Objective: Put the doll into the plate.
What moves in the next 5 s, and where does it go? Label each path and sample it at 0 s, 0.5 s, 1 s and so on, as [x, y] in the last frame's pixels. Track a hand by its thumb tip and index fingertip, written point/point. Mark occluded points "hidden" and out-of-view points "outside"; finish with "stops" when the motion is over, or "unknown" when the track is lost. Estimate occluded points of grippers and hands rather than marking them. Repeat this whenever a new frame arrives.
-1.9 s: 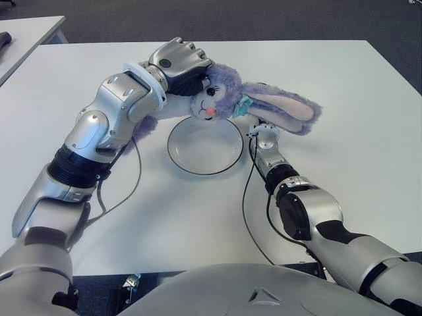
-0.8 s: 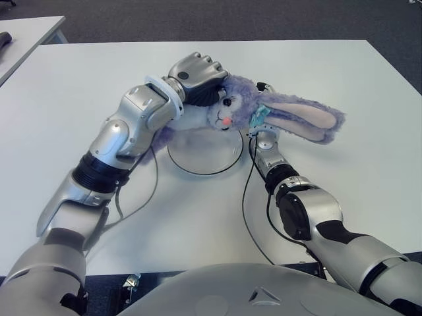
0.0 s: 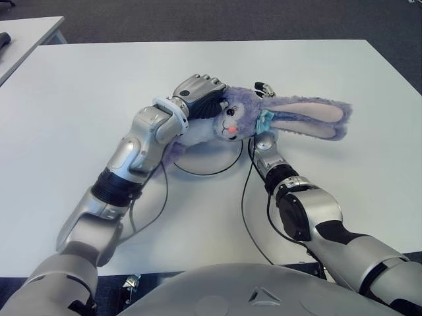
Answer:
left robot hand: [228, 103]/[228, 90] [228, 101]/[226, 86] [227, 109]/[233, 83] [233, 114]/[232, 74] [234, 118]/[232, 78] [235, 122]/[232, 80] [227, 116]/[225, 74] [224, 106]/[221, 60] [221, 88]/[214, 38] [212, 68]/[203, 18] [199, 49]/[184, 3]

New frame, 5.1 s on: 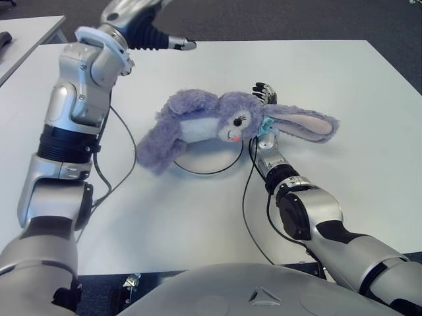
left robot hand: [196, 45]/[181, 0] [175, 24]/[158, 0] [154, 14]/[132, 0] [140, 18]/[115, 0] [153, 30]/[134, 5] [146, 46]/[132, 33] [152, 54]/[139, 46] [154, 57]/[142, 50] [157, 65]/[147, 59] [159, 80]/[151, 74] [153, 84]/[142, 74]

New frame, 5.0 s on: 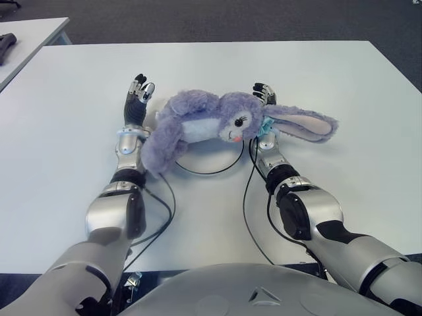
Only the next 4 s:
left robot hand: [153, 84]/[142, 74] [146, 82]/[131, 73] [151, 82]/[136, 75] [152, 84]/[138, 78] [158, 90]/[138, 81] [161, 93]/[136, 81] stops

